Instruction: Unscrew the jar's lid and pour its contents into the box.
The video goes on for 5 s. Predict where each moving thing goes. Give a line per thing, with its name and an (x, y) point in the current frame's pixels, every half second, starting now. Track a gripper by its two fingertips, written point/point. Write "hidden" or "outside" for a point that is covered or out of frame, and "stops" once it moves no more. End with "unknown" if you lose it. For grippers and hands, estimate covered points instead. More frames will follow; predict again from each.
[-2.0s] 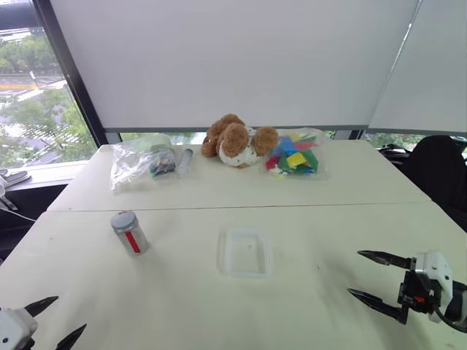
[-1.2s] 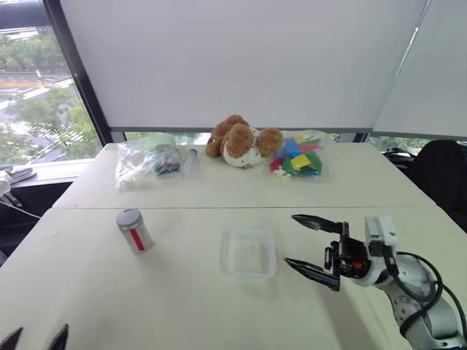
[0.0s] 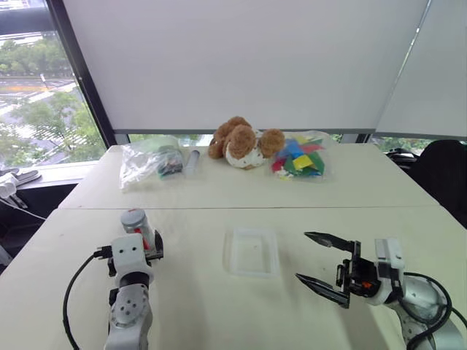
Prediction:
silver jar with red stripe: (140, 233) (140, 233) (144, 230) (179, 229) (231, 242) (236, 244) (240, 254) (234, 255) (231, 243) stops
gray lid with red mark: (134, 217) (134, 217) (139, 214) (174, 209) (231, 221) (236, 223) (241, 233) (234, 233) (231, 222) (236, 221) (235, 224)
left gripper: (119, 233)/(156, 230) (123, 227)/(159, 224) (132, 222)/(154, 219) (182, 218)/(193, 233) (238, 228)/(244, 250) (242, 230)/(246, 254) (247, 239)/(254, 265) (241, 239)/(247, 269) (239, 229)/(245, 252) (244, 228)/(251, 251) (243, 231)/(249, 254)
right gripper: (304, 233)/(295, 274) (302, 231)/(292, 271) (301, 229)/(290, 268) (290, 205)/(277, 240) (233, 201)/(222, 237) (223, 205)/(212, 241) (223, 217)/(223, 246) (229, 198)/(238, 241) (234, 188)/(231, 227) (220, 192)/(212, 228) (237, 192)/(233, 224)

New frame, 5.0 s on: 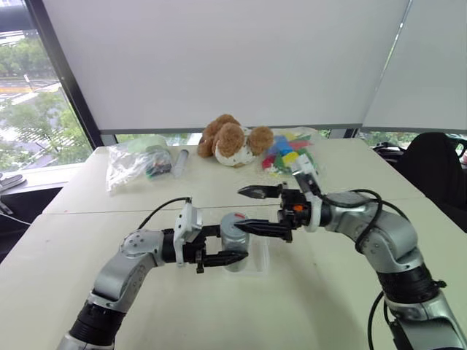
gray lid with red mark: (235, 224) (235, 225) (237, 225) (236, 225) (235, 225) (236, 227) (236, 226) (236, 227) (236, 229) (236, 229) (248, 203)
right gripper: (237, 192)/(233, 224) (242, 194)/(242, 230) (222, 201)/(218, 238) (223, 203)/(217, 238) (242, 208)/(239, 240) (242, 201)/(243, 238) (215, 203)/(210, 239) (224, 206)/(220, 241) (231, 209)/(233, 247) (222, 214)/(221, 243) (235, 193)/(240, 214)

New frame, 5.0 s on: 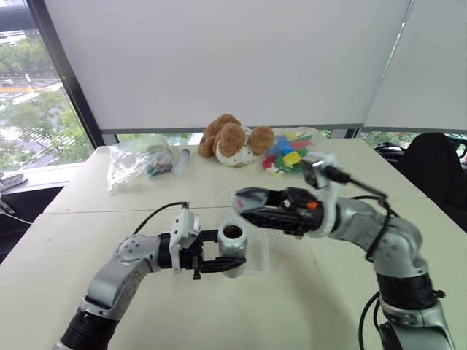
silver jar with red stripe: (233, 249) (213, 232) (212, 222) (210, 213) (229, 203) (238, 206) (239, 208) (197, 199) (99, 222) (96, 238) (96, 239)
gray lid with red mark: (248, 203) (353, 237) hidden (359, 261) (358, 261) hidden hidden hidden hidden hidden hidden
left gripper: (242, 236)/(247, 260) (220, 220)/(226, 240) (219, 211)/(225, 230) (218, 204)/(221, 224) (236, 191)/(227, 206) (250, 204)/(242, 208) (250, 207)/(242, 210) (194, 189)/(209, 205) (92, 217)/(114, 214) (88, 230)/(109, 229) (84, 250)/(111, 254)
right gripper: (235, 193)/(240, 214) (351, 225)/(338, 237) (360, 235)/(340, 249) (317, 233)/(306, 263) (311, 236)/(300, 268) (308, 233)/(293, 263) (304, 233)/(290, 262) (302, 227)/(288, 259) (292, 218)/(280, 254) (289, 219)/(279, 257) (315, 237)/(304, 276)

